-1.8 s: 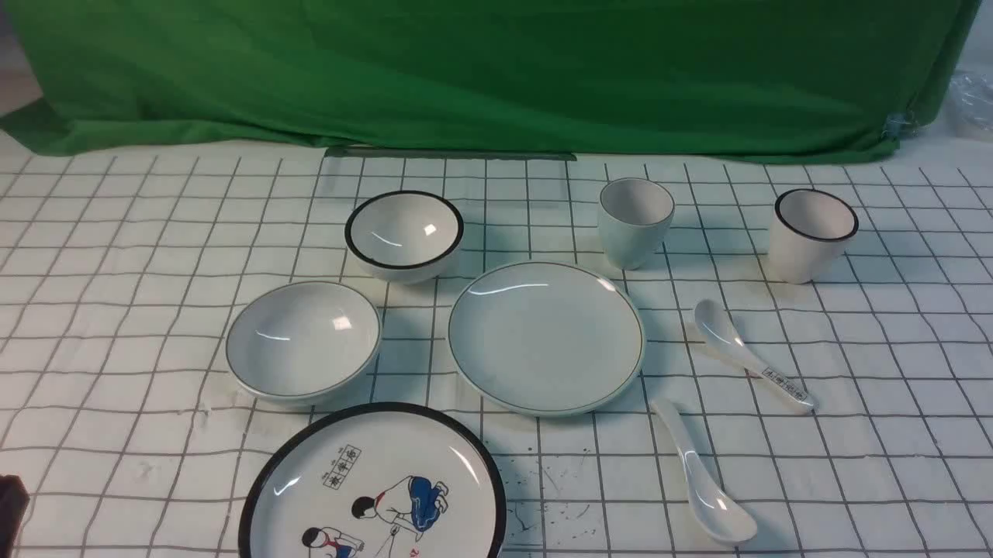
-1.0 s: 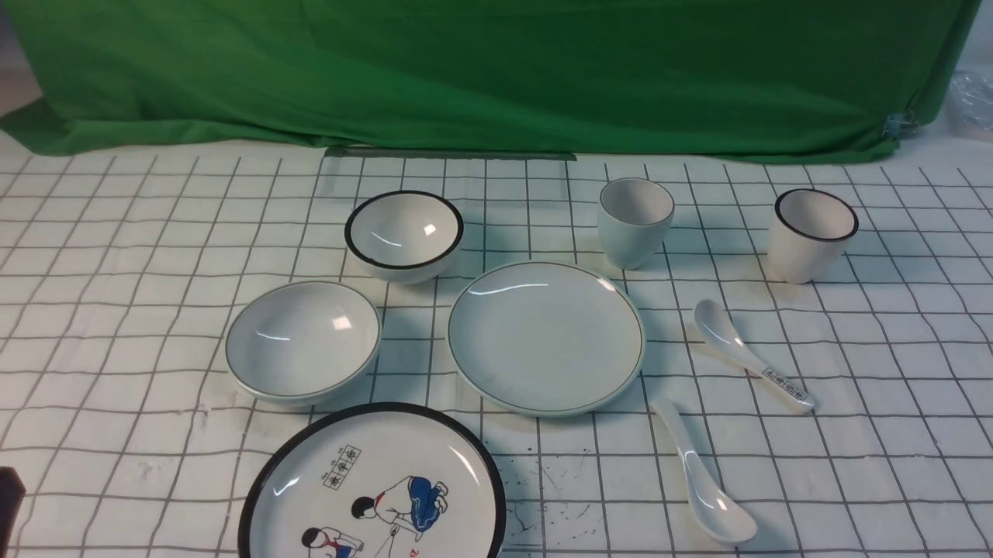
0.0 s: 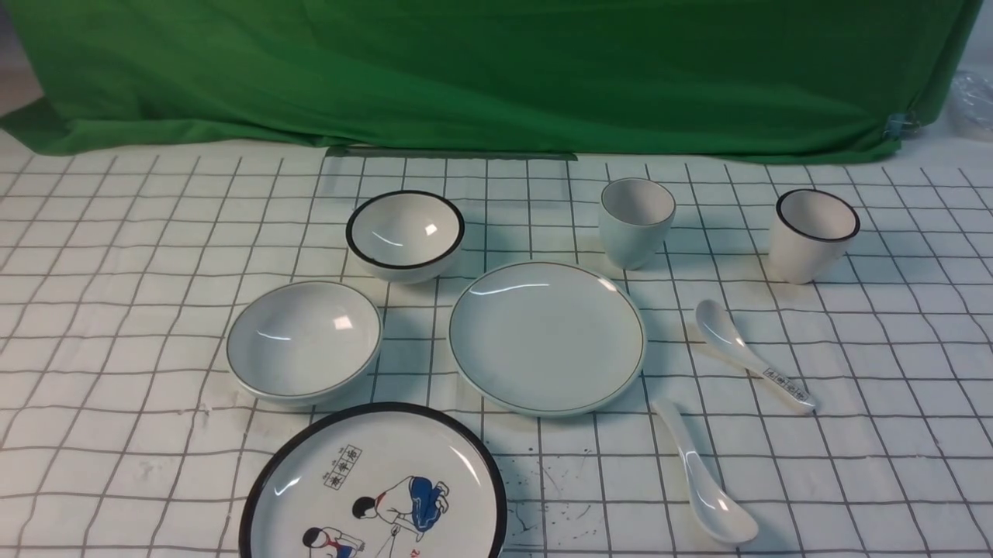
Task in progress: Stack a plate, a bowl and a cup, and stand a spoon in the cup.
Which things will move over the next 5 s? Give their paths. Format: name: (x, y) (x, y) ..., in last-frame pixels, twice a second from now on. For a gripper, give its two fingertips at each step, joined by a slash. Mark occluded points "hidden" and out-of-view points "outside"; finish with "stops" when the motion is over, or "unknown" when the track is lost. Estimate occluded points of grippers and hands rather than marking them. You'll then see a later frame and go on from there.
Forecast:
pale blue bowl: (304, 344) (304, 344) (308, 341) (313, 338) (434, 322) (552, 313) stops
pale blue cup: (635, 222) (635, 222) (635, 222) (635, 222) (635, 222) (635, 222) (635, 222) (635, 222) (637, 212) (602, 239) (552, 288)
robot's left gripper: outside (179, 330)/(180, 330) (210, 320)/(248, 315) (248, 341)/(259, 339) (388, 241)/(393, 240) (500, 303)/(505, 302) (475, 303)/(516, 304) (393, 224)/(396, 224) (269, 304)/(269, 304) (256, 268)/(256, 268) (256, 268)/(256, 268)
robot's right gripper: outside outside (844, 410)/(849, 409) (841, 393)/(847, 393) (844, 390)/(853, 390) (852, 393)/(864, 392) (864, 289)/(887, 287) (680, 110)/(728, 112) (617, 193)/(647, 194) (619, 105)/(628, 104) (541, 248)/(550, 245)

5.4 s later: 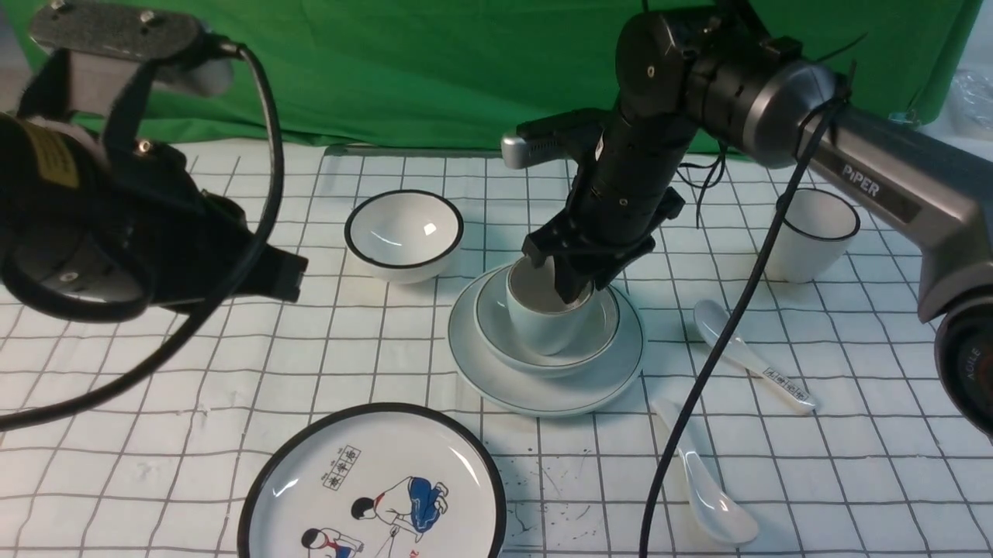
plain ceramic spoon: (704, 476) (704, 476) (710, 475) (707, 391) (592, 197) (564, 197) (558, 234) (554, 256) stops
robot's left gripper: (256, 268)/(256, 268) (265, 258)/(265, 258) (267, 261)/(268, 261) (263, 271)/(263, 271) (270, 252)/(270, 252) (267, 246)/(267, 246) (267, 245)/(267, 246) (236, 239)/(236, 239) (57, 396)/(57, 397) (41, 436)/(41, 436) (14, 471)/(14, 471)
robot's right gripper: (527, 260)/(558, 250) (654, 114)/(662, 111) (624, 400)/(675, 377) (635, 357)/(652, 350) (566, 50)/(585, 50) (526, 128)/(546, 127) (608, 140)/(631, 132) outside outside stops

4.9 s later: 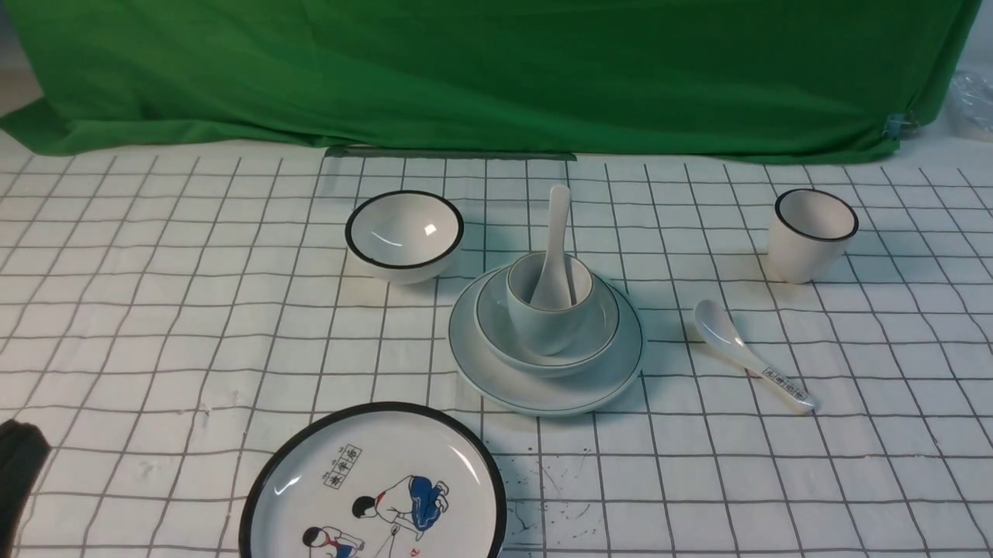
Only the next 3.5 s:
robot's left gripper: (14, 444)/(14, 444) (28, 498)/(28, 498) outside stops

